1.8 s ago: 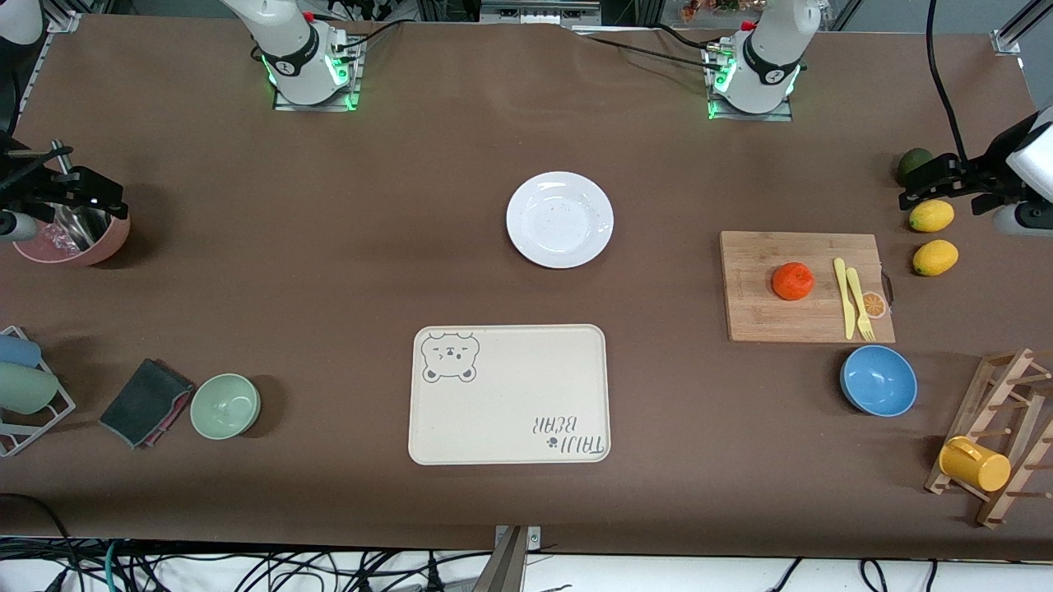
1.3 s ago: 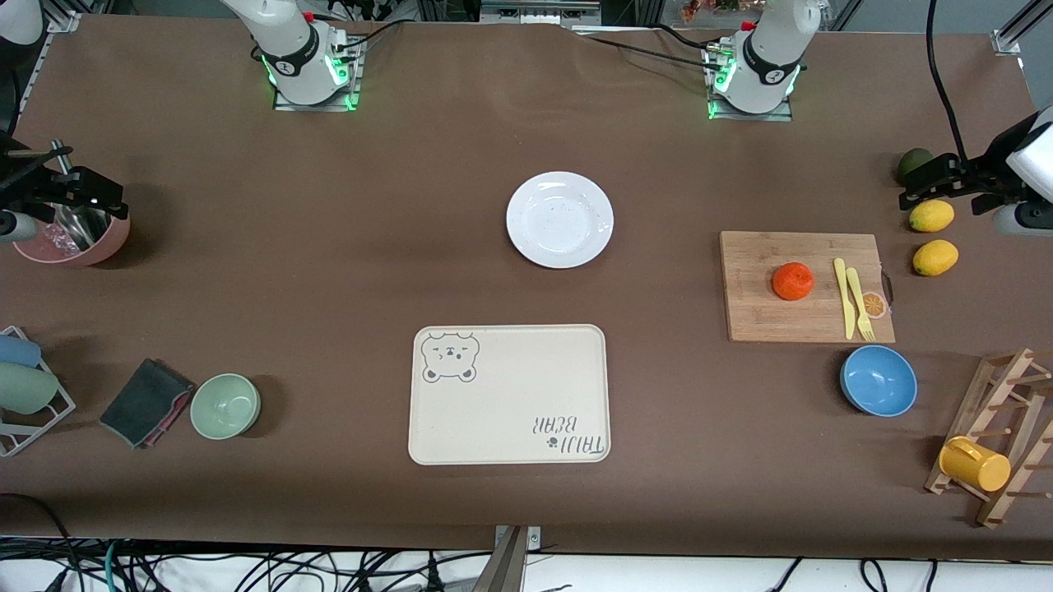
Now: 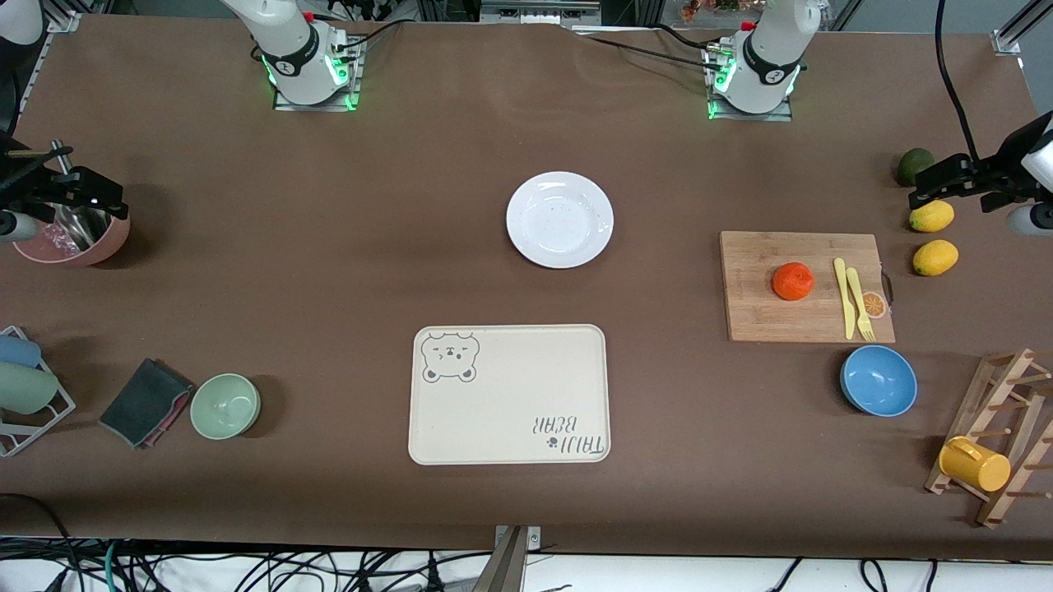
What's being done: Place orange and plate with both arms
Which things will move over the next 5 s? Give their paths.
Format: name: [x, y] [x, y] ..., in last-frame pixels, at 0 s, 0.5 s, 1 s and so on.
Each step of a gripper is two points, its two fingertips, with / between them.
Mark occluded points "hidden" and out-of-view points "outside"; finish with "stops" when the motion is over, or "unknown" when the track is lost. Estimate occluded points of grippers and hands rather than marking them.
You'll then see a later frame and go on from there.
robot's left gripper: [913, 201]/[980, 204] [910, 201]/[976, 205] [914, 201]/[981, 205] [915, 205]/[983, 209] [896, 231]/[959, 234] [880, 237]/[941, 240] [820, 275]/[869, 277] [789, 283]/[833, 284] [779, 283]/[821, 285] stops

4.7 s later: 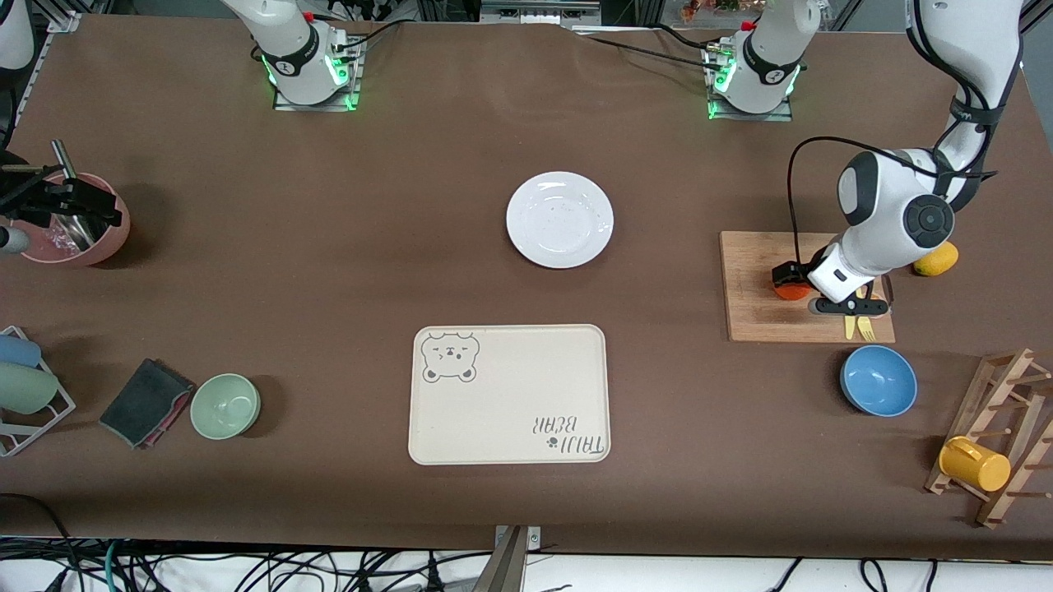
orange: [793, 281] [793, 283] [793, 284] [716, 265] [635, 244] [591, 217] [556, 194] [558, 206] stops
robot's left gripper: [777, 283]/[820, 285] [775, 283]/[815, 285] [777, 287]/[809, 288] [719, 288]/[753, 290] [620, 248]/[652, 249] [551, 192]/[583, 192] [546, 195]/[577, 195] [546, 210]/[580, 208] [559, 232]/[601, 227] [679, 252]/[724, 246] [789, 231]/[842, 226]
robot's right gripper: [51, 221]/[116, 220] [46, 220]/[110, 220] [46, 220]/[110, 220] [49, 220]/[113, 220] [49, 220]/[112, 220] [41, 223]/[102, 222] [44, 223]/[103, 223] [118, 228]/[167, 221] [227, 214]/[258, 201] [345, 238]/[369, 231] [448, 242]/[471, 228]

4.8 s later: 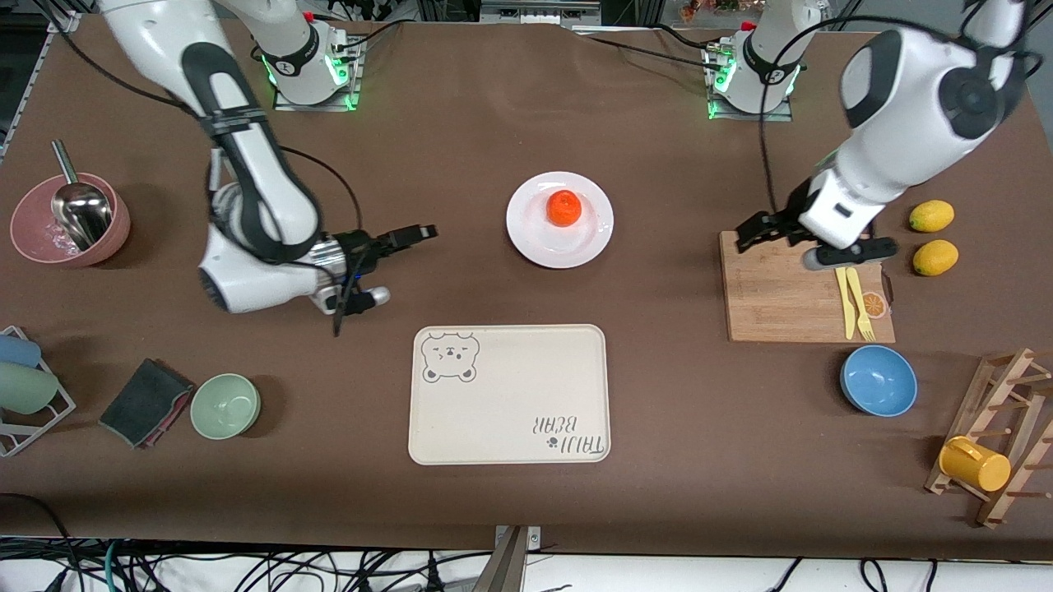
orange: [563, 207] [563, 207] [563, 207] [564, 209] [569, 230] [561, 289] [537, 359] [538, 374] stops
white plate: [559, 219] [559, 219] [559, 219] [561, 221] [564, 242] [552, 300] [524, 371] [526, 386] stops
robot's left gripper: [742, 247]/[789, 241] [845, 218]/[900, 214] [896, 193]/[957, 189] [908, 185]/[971, 181] [936, 189]/[1001, 182] [936, 188]/[1000, 181] [935, 188]/[1000, 180] [936, 188]/[1000, 180] [910, 186]/[976, 182] [895, 184]/[962, 183] [894, 177]/[960, 176]
robot's right gripper: [410, 242]/[434, 230] [479, 244]/[498, 228] [504, 243]/[520, 229] [522, 234]/[528, 229] [528, 246]/[529, 245] [509, 306]/[510, 306] [484, 369]/[485, 369] [484, 384]/[488, 384] [444, 385]/[473, 375] [343, 355]/[387, 335] [150, 300]/[210, 279]

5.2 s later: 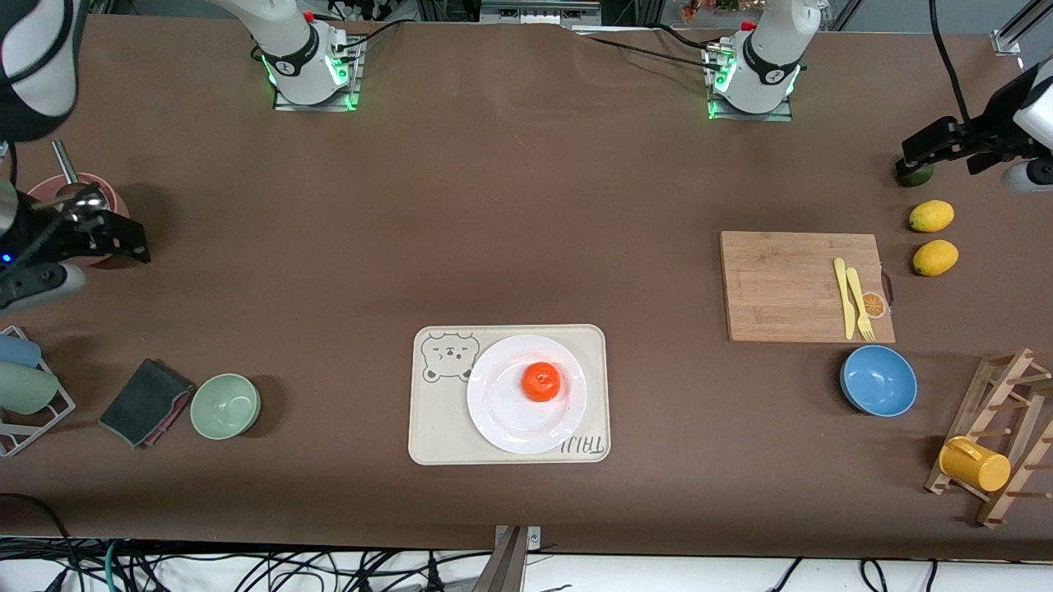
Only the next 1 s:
robot's right gripper: [76, 276]/[145, 255] [108, 221]/[168, 206] [97, 225]/[162, 215]

